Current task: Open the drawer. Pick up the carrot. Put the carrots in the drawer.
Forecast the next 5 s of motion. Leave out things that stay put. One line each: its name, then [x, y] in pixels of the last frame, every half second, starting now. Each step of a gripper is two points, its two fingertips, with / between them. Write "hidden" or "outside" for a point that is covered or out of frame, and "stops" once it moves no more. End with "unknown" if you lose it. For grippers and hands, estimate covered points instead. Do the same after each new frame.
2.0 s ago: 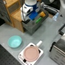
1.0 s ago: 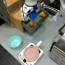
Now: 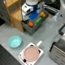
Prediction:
gripper: [29, 21]/[36, 17] [31, 22]/[39, 20] [32, 20]/[40, 21] [36, 20]/[45, 22] [38, 20]/[47, 22] [41, 21]/[49, 24] [42, 20]/[50, 23] [41, 23]/[49, 26] [41, 24]/[49, 27] [42, 25]/[49, 28] [43, 25]/[50, 28]

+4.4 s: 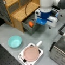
orange toy carrot: [31, 24] [31, 24] [31, 24] [31, 24] [31, 24] [31, 24] [29, 23] [29, 22] [28, 22] [27, 21] [26, 21]
gray fabric drawer: [35, 21] [35, 21] [35, 21] [35, 21] [35, 21] [34, 20] [33, 19] [32, 19] [31, 18] [30, 17] [30, 17]
gripper: [42, 25]/[49, 28] [43, 25]/[50, 28] [44, 24]/[51, 27] [46, 21]/[53, 24] [44, 23]/[51, 26] [44, 23]/[50, 26] [42, 22]/[48, 25] [40, 20]/[46, 24] [38, 19]/[45, 23] [37, 19]/[44, 23] [37, 19]/[43, 23]

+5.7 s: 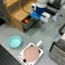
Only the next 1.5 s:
gripper: [36, 19]/[42, 23] [36, 20]/[42, 23] [36, 21]/[43, 25] [37, 22]/[44, 26]

